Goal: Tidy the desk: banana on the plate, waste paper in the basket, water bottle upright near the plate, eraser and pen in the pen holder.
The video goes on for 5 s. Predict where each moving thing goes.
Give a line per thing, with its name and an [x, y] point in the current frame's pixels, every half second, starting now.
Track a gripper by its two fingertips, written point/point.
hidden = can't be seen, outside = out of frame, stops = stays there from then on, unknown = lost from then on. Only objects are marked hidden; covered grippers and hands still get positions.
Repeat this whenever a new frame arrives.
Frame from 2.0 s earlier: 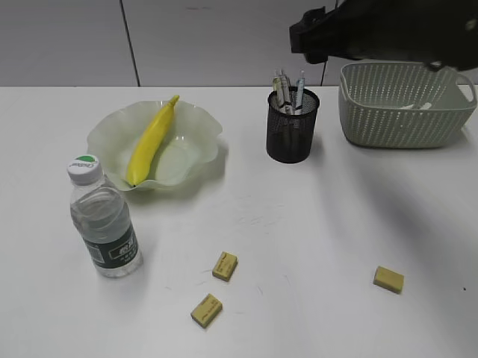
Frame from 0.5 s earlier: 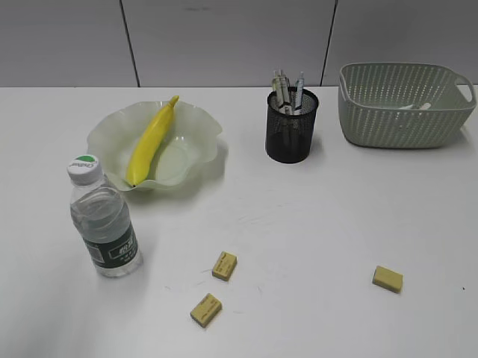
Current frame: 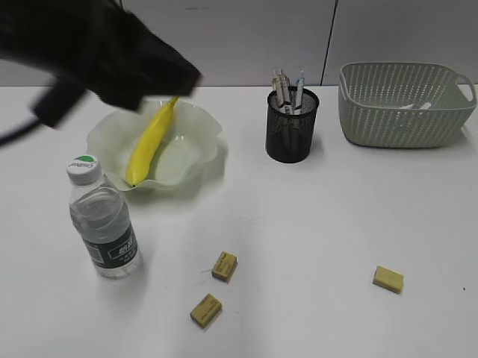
yellow eraser: [206, 310] [206, 310] [206, 310] [206, 310] [206, 310] [206, 310] hidden hidden hidden hidden [295, 136]
robot's left gripper: [188, 80]/[203, 95] [224, 260]/[250, 287] [201, 284]/[224, 310] [206, 288]/[218, 303] [206, 287]/[221, 306] [202, 295]/[218, 314] [258, 173]/[270, 182] [309, 16]/[321, 20] [306, 55]/[317, 59] [271, 75]/[297, 85] [151, 22]/[182, 39]

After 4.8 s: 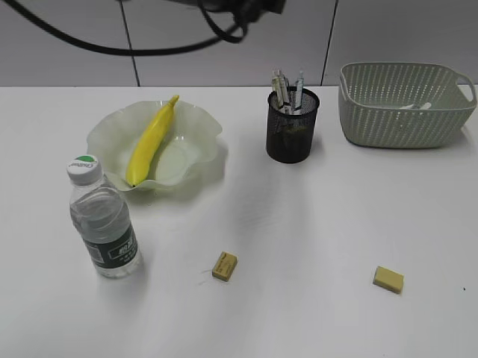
yellow eraser: [388, 279] [388, 279] [388, 279] [388, 279] [388, 279] [388, 279] hidden hidden [304, 57] [301, 112] [299, 119]
robot's right gripper: outside outside outside outside outside [386, 281]/[417, 259] [380, 287]/[393, 276] [336, 122]/[349, 117] [292, 57]/[304, 53] [292, 47]/[319, 38] [407, 149]/[436, 136]

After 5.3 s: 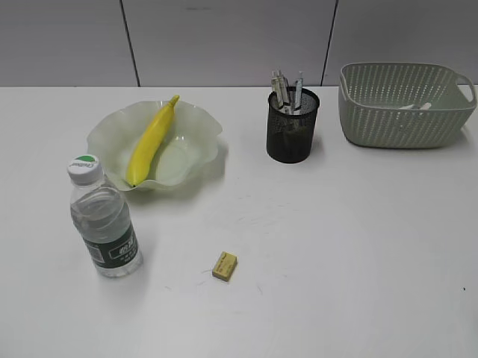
yellow eraser: [225, 266] [225, 266] [225, 266] [225, 266] [225, 266] [225, 266] hidden hidden hidden [291, 114] [291, 114]
robot's left gripper: outside outside outside [94, 52]/[115, 65] [224, 181]/[251, 201] [206, 249]/[232, 267] [228, 233]/[239, 240] [305, 45]/[317, 49] [287, 62]/[314, 71] [226, 30]/[253, 40] outside

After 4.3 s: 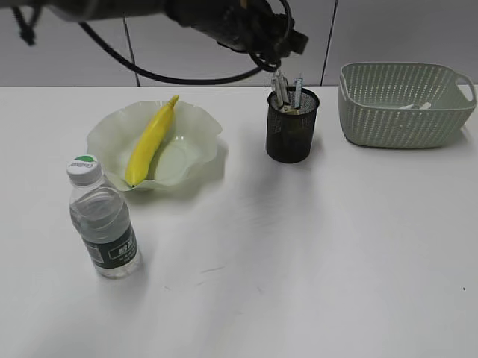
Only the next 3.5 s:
robot's left gripper: [256, 37]/[282, 45] [55, 93]/[88, 111] outside stops

